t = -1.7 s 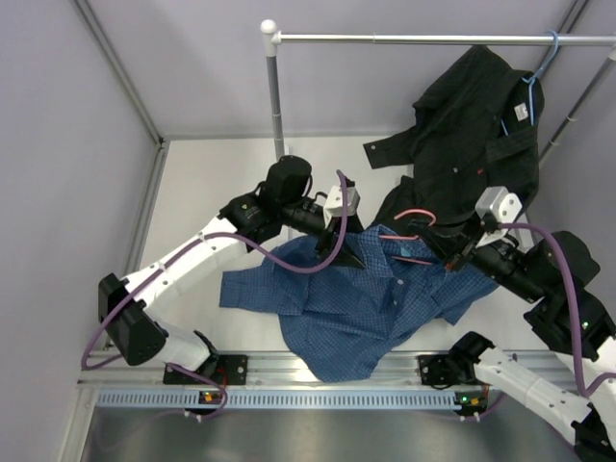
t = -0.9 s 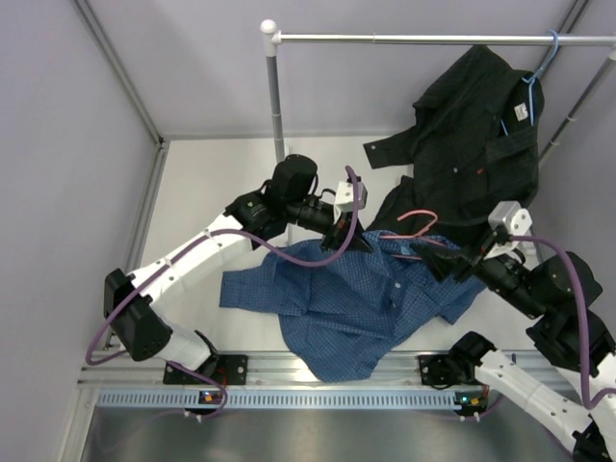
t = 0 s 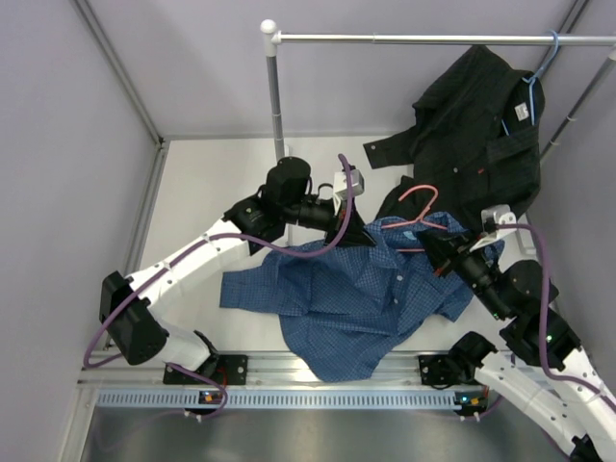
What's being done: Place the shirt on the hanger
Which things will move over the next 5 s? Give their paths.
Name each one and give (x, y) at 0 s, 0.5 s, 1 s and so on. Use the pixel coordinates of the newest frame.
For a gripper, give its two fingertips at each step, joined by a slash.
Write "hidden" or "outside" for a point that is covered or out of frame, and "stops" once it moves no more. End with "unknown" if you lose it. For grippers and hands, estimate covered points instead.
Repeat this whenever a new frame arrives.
blue checked shirt: (363, 290) (364, 286) (364, 284) (364, 285) (364, 279) (356, 274) (346, 275) (345, 282) (345, 284) stops
pink hanger: (418, 228) (417, 223) (418, 217) (418, 220) (411, 205) (396, 201) (362, 208) (356, 216) (355, 221) (354, 225) (355, 230)
robot's left gripper: (376, 242)/(376, 243) (377, 240)/(377, 241) (378, 235)/(378, 236) (380, 240)/(380, 241) (371, 221)/(372, 222) (362, 221)/(362, 222) (327, 221)/(326, 221) (321, 227)/(320, 228) (321, 230)/(321, 231) (320, 235)/(320, 236) (322, 236)/(321, 237)
robot's right gripper: (418, 230)/(418, 230) (414, 215)/(414, 215) (406, 214)/(406, 214) (410, 208)/(411, 208) (416, 209)/(419, 209) (431, 211)/(458, 201) (421, 241)/(443, 204) (392, 249)/(400, 222) (394, 247)/(401, 223) (393, 238)/(394, 232) (405, 247)/(406, 243)

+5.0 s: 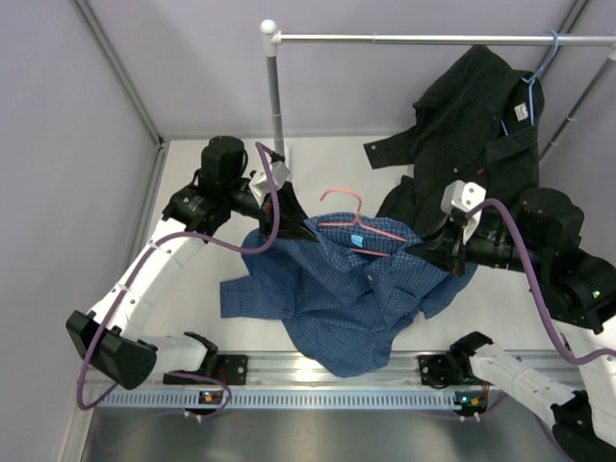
blue checked shirt: (346, 289) (346, 287) (347, 287) (351, 287) (402, 242) (446, 215) (431, 235) (423, 215) stops
pink hanger: (355, 230) (355, 229) (355, 226) (367, 228) (446, 152) (495, 101) (450, 113) (438, 87) (430, 93) stops
robot's left gripper: (322, 236)/(321, 237) (322, 237)/(321, 238) (322, 237)/(322, 238) (330, 219)/(318, 247) (274, 134)/(303, 161) (208, 140)/(250, 150) (225, 223)/(261, 232) (231, 233)/(265, 243) (228, 233)/(262, 242) (215, 232)/(249, 235) (192, 236)/(227, 232)
robot's right gripper: (405, 247)/(406, 243) (397, 253)/(406, 223) (391, 241)/(392, 238) (401, 241)/(401, 240) (441, 202)/(442, 201) (513, 141)/(514, 141) (455, 152)/(456, 152) (441, 120)/(442, 120) (428, 132)/(429, 132) (420, 127)/(462, 127) (482, 203)/(532, 203)

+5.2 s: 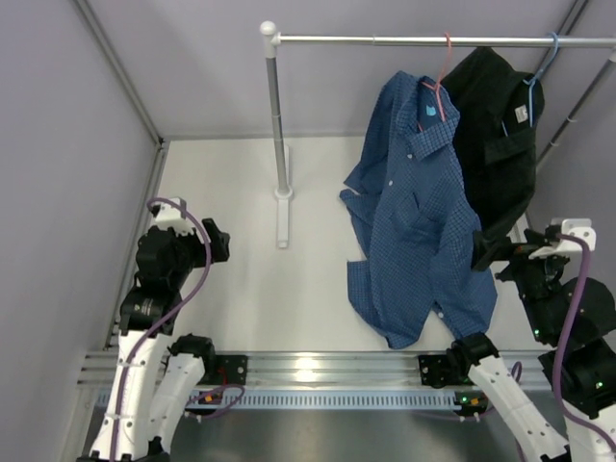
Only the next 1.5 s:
robot's right gripper: (477, 228)/(524, 228) (477, 246)/(523, 247) (473, 246)/(518, 248) (472, 245)/(517, 248)

